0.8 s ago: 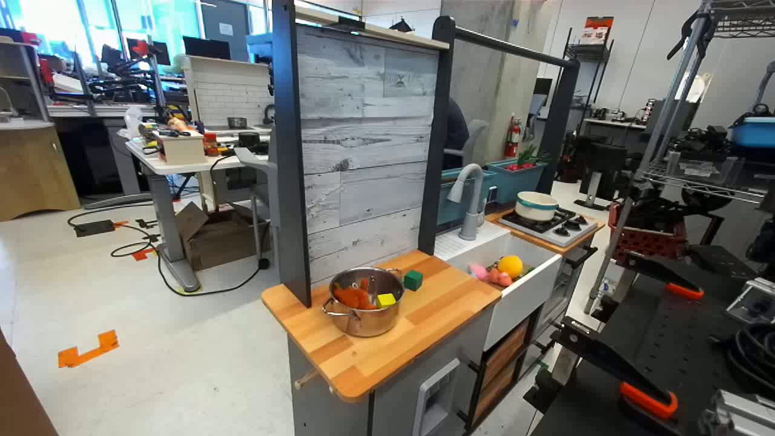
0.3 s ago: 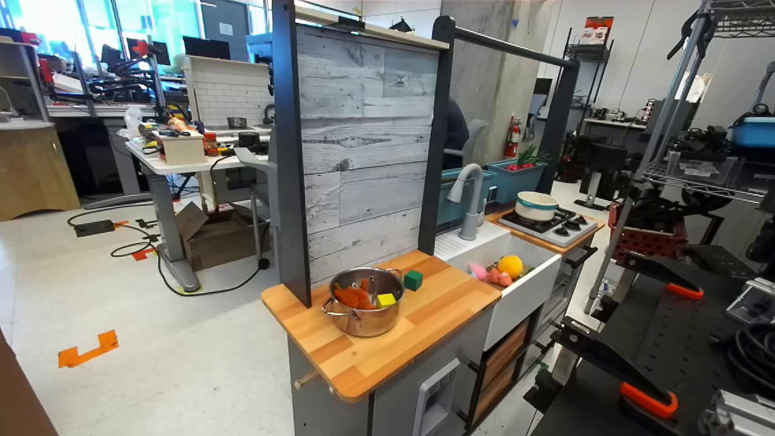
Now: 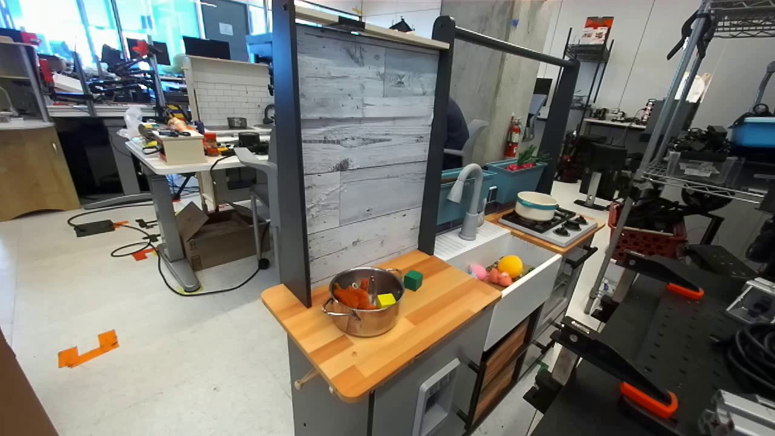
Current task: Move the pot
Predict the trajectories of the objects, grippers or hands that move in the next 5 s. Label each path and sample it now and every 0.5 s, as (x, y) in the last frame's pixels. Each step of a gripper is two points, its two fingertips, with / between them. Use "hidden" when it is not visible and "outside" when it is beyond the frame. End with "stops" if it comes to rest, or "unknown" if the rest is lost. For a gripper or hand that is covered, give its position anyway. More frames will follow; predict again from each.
steel pot with toys: (364, 302) (364, 302) (364, 302) (364, 302) (364, 302) (364, 302) (364, 302) (366, 301) (372, 298) (372, 291) (364, 266)
gripper: outside outside (614, 106)/(564, 99) (517, 183)/(469, 189) (450, 236)/(404, 247) (418, 262)/(375, 276) (418, 269)/(374, 282) (440, 281)/(399, 294) (426, 293)/(397, 303) (406, 294)/(399, 296) (399, 269)/(396, 270)

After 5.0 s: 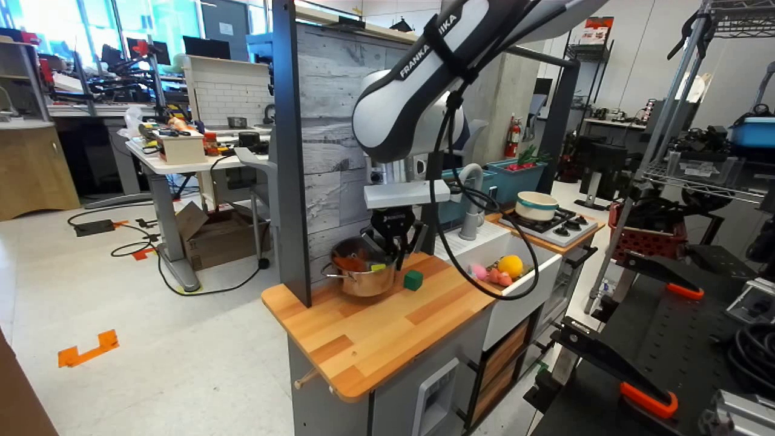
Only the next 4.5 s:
steel pot with toys: (364, 266) (403, 264) (439, 262) (456, 266) (473, 270) (467, 277) (460, 279) stops
gripper: (399, 269)/(396, 270) (441, 264)/(438, 265) (474, 269)/(471, 270) (489, 273)/(486, 273) (509, 277)/(506, 278) (502, 284)/(499, 284) (495, 285)/(491, 285) (506, 291)/(485, 294) (515, 283)/(474, 290) (515, 283)/(474, 290)

